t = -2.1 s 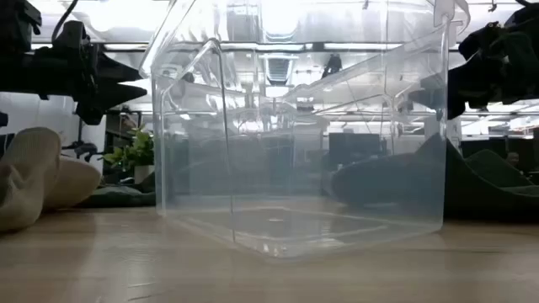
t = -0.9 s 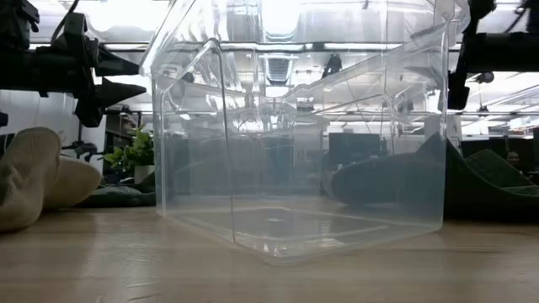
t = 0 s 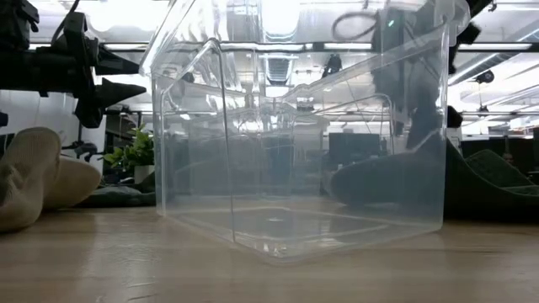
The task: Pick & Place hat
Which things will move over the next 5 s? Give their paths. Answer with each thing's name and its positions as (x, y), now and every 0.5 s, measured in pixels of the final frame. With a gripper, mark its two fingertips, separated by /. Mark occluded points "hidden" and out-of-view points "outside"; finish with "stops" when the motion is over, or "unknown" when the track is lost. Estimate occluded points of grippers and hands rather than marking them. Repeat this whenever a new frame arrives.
dark green hat: (446, 181) (446, 181) (455, 173) (432, 85) (396, 20) (371, 5) hidden (279, 12) (283, 32) (283, 40) (287, 66)
robot's right gripper: (391, 141)/(405, 152) (413, 177)/(421, 182) (419, 146)/(419, 146) (418, 65)/(418, 66) (393, 20)/(394, 20) outside outside (290, 15)/(291, 15) (290, 32)/(291, 32) (293, 38)/(294, 39) (282, 30)/(293, 42)

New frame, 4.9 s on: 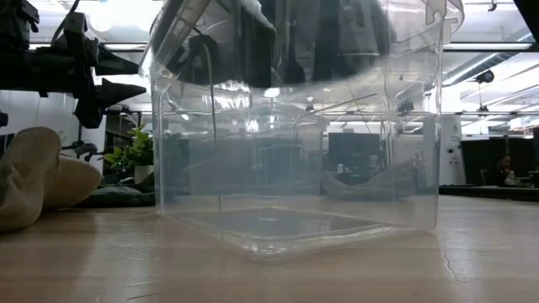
dark green hat: (280, 40) (315, 171) stops
beige hat: (37, 179) (37, 179) (37, 179) (37, 179) (37, 179) (37, 179) (37, 179) (37, 179) (37, 179) (34, 179) (21, 181)
robot's left gripper: (145, 93)/(146, 76) (145, 93)/(146, 76) (145, 87)/(146, 70) (145, 72)/(144, 52) (144, 66)/(142, 44) (130, 68)/(134, 45) (76, 72)/(90, 54) (13, 113)/(31, 105) outside outside outside
robot's right gripper: (285, 33)/(290, 39) (279, 15)/(305, 41) (280, 9)/(306, 37) outside/(344, 20) outside/(374, 25) (362, 14)/(373, 37) (363, 21)/(367, 43) (367, 13)/(368, 37) stops

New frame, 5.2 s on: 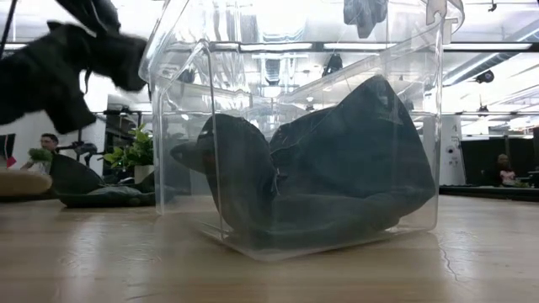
beige hat: (15, 181) (42, 34) (163, 20) (243, 30) (262, 74) (266, 112) (251, 140) (251, 160) stops
robot's left gripper: outside outside outside outside (212, 52)/(213, 51) (218, 70)/(219, 70) (213, 86)/(220, 82) (206, 88)/(224, 77) (210, 64)/(226, 50) (212, 25)/(224, 7) (223, 3)/outside
robot's right gripper: (366, 13)/(364, 37) (367, 14)/(364, 38) outside/(366, 16) outside outside outside outside outside outside outside outside/(495, 25)

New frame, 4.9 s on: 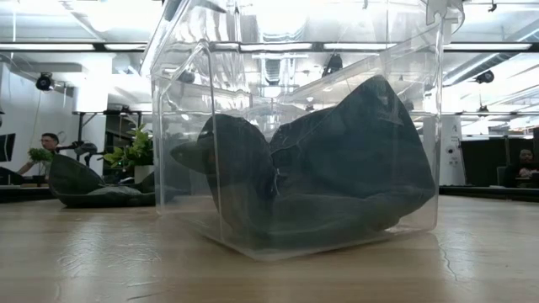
grey-brown hat: hidden hidden hidden hidden hidden hidden (534, 17) (515, 8) (473, 7) (431, 5) (394, 4)
robot's left gripper: (221, 7)/outside outside outside outside outside outside outside outside outside outside outside
robot's right gripper: outside/(473, 1) outside/(514, 104) outside/(537, 167) outside outside outside (534, 15)/(534, 15) outside outside outside (394, 2)/(394, 2)

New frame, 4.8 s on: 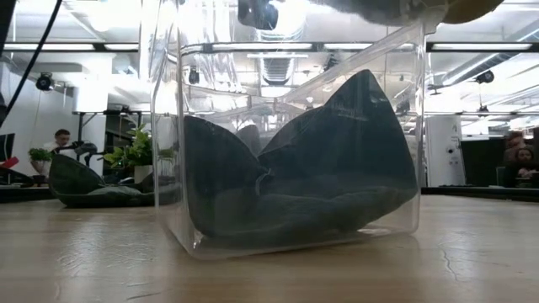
grey-brown hat: (406, 4) (375, 4) (345, 4) (335, 2) (338, 7) (323, 9) (308, 8) hidden hidden hidden hidden
robot's left gripper: outside outside outside outside outside (291, 1)/(291, 0) outside outside outside outside outside
robot's right gripper: outside outside outside outside outside/(347, 2) outside outside outside outside outside outside

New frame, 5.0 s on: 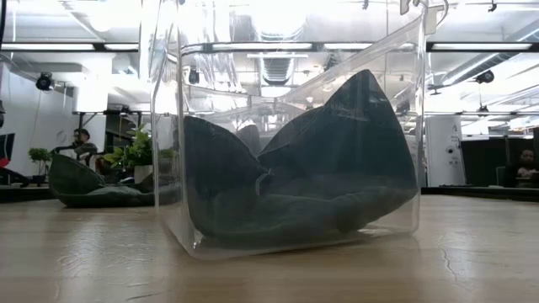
grey-brown hat: hidden hidden (282, 0) (293, 3) (289, 30) (276, 69) (264, 105) (259, 127) (264, 128) stops
robot's right gripper: outside outside outside outside outside (267, 59)/(267, 59) (260, 94)/(260, 94) (255, 113)/(256, 116) (251, 105)/(259, 114) (290, 59)/(297, 72) (304, 12)/(312, 33)

